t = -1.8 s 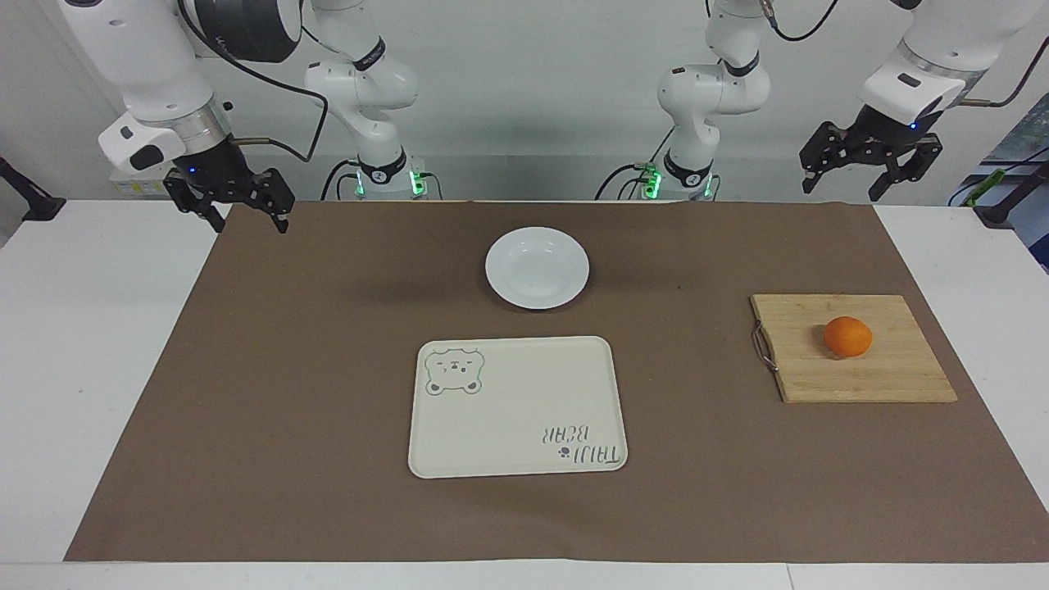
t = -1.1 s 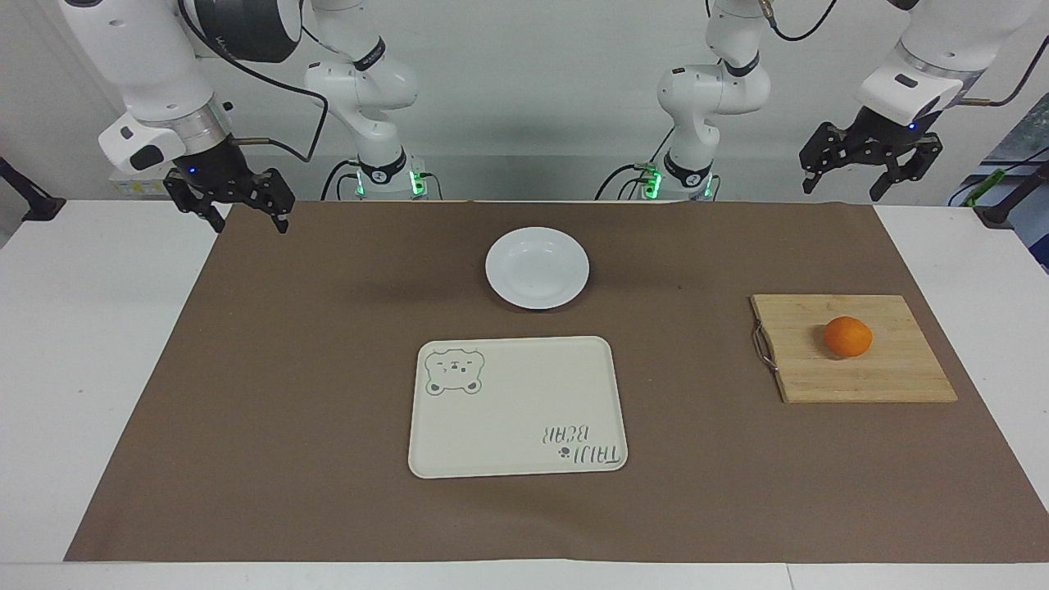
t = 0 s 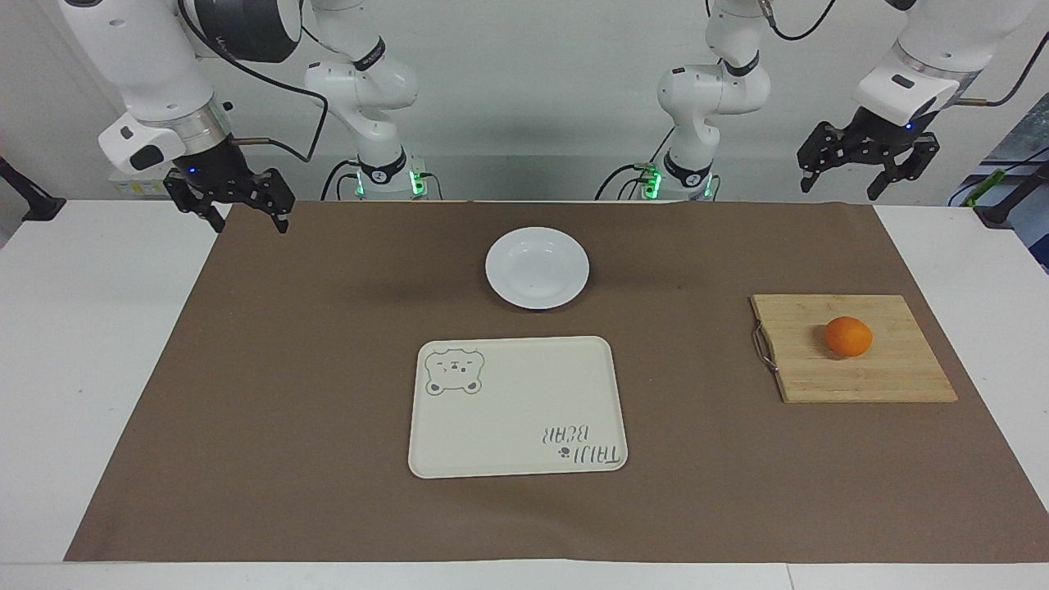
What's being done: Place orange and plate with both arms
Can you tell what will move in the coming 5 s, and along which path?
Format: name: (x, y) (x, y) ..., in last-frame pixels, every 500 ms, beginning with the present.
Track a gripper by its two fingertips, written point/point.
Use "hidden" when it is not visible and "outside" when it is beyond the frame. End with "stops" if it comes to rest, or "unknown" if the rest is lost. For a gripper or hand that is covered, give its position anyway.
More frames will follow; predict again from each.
orange: (847, 336) (847, 336) (847, 336) (847, 336) (847, 336) (849, 336) (852, 336) (854, 337) (856, 338) (851, 336) (800, 322)
robot's left gripper: (809, 189)/(871, 195) (812, 194)/(874, 199) (838, 205)/(900, 211) (849, 255)/(907, 263) (856, 306)/(910, 317) (846, 344)/(895, 354) (832, 339)/(877, 347) (835, 340)/(871, 347) (837, 341)/(874, 348) (844, 342)/(884, 349) (778, 320)/(817, 330)

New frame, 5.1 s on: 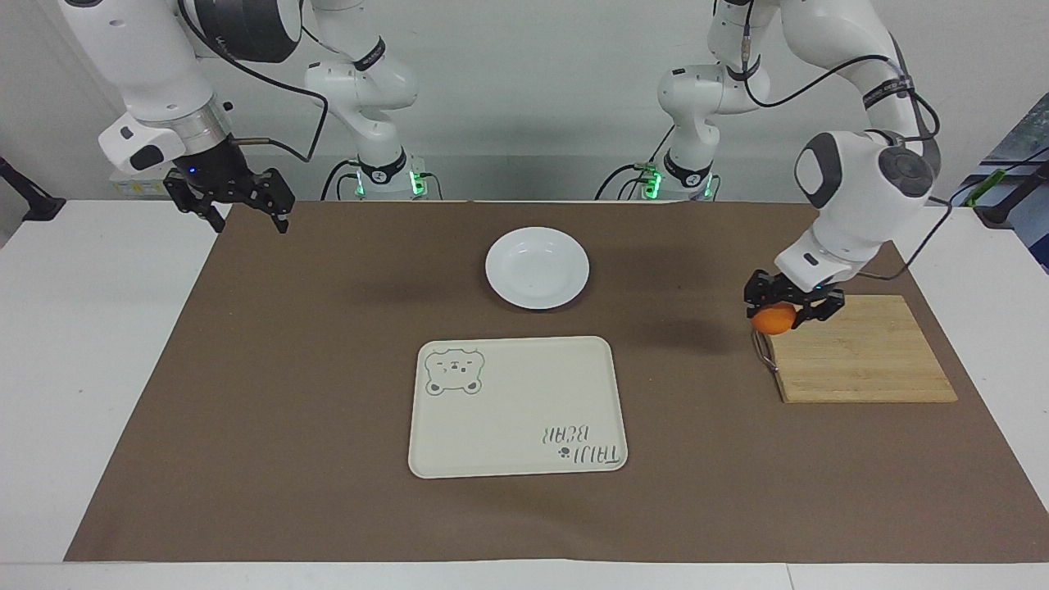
orange: (774, 316) (650, 293) (565, 254) (542, 251) (534, 252) (530, 254) stops
robot's left gripper: (747, 316)/(786, 325) (630, 296)/(668, 302) (545, 255)/(581, 262) (523, 253)/(555, 261) (515, 255)/(547, 263) (511, 255)/(550, 264) (538, 277)/(582, 286) (632, 284)/(684, 293) (741, 248)/(801, 259) (781, 223)/(842, 234) (791, 214)/(852, 224)
robot's right gripper: (223, 227)/(282, 228) (223, 227)/(282, 228) (223, 227)/(282, 228) (223, 227)/(282, 228) (230, 231)/(289, 232) (286, 257)/(340, 254) (364, 272)/(408, 262) (418, 274)/(455, 257) (461, 278)/(489, 258) (479, 279)/(499, 264) (495, 272)/(505, 264)

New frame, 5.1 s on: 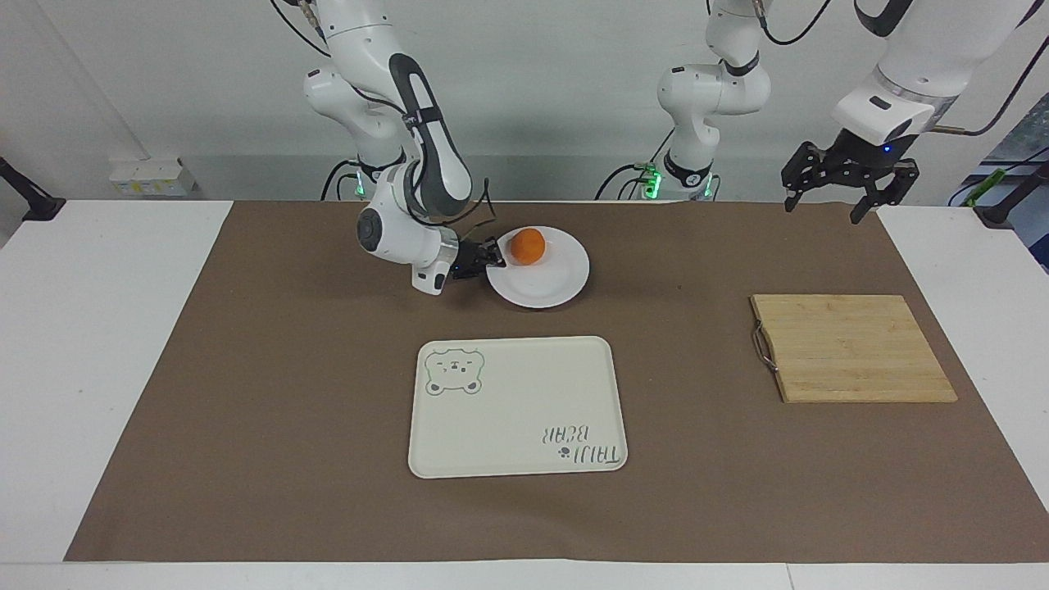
orange: (528, 246) (525, 243) (534, 250) (538, 268) (527, 303) (538, 366) (554, 398) stops
white plate: (538, 267) (531, 262) (520, 266) (514, 275) (509, 326) (511, 377) (527, 399) stops
robot's right gripper: (495, 268)/(502, 264) (491, 262)/(494, 260) (483, 261)/(485, 259) (475, 267)/(477, 265) (471, 312)/(473, 311) (474, 357)/(476, 356) (488, 380)/(495, 379) (415, 382)/(449, 373) (337, 365)/(386, 356) (268, 323)/(326, 319) (218, 255)/(279, 256)

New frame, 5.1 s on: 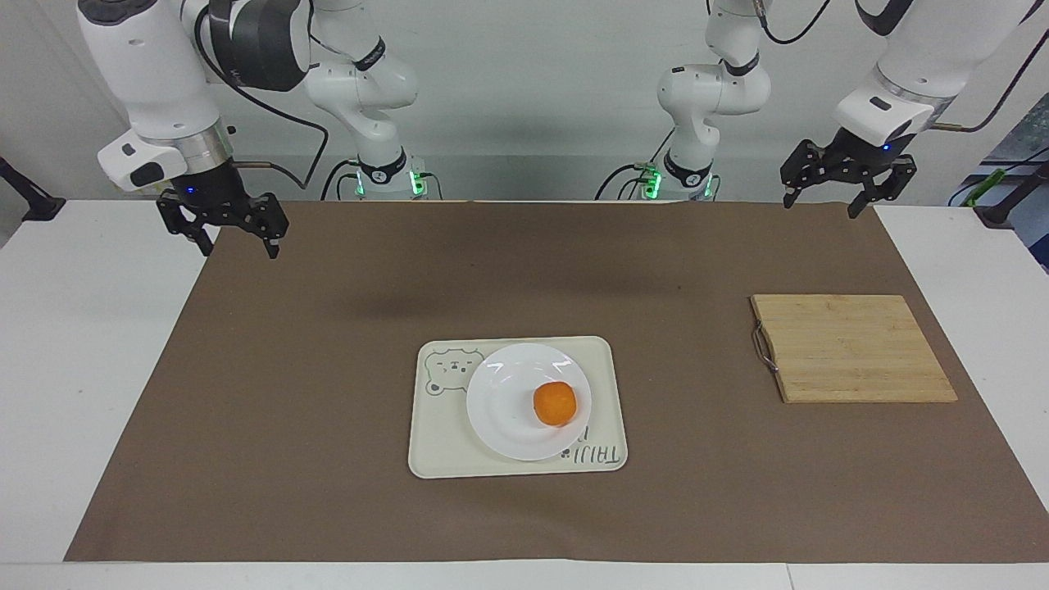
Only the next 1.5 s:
robot's right gripper: (210, 251)/(272, 253) (213, 216)/(274, 217) (211, 209)/(272, 211) (216, 205)/(276, 207)

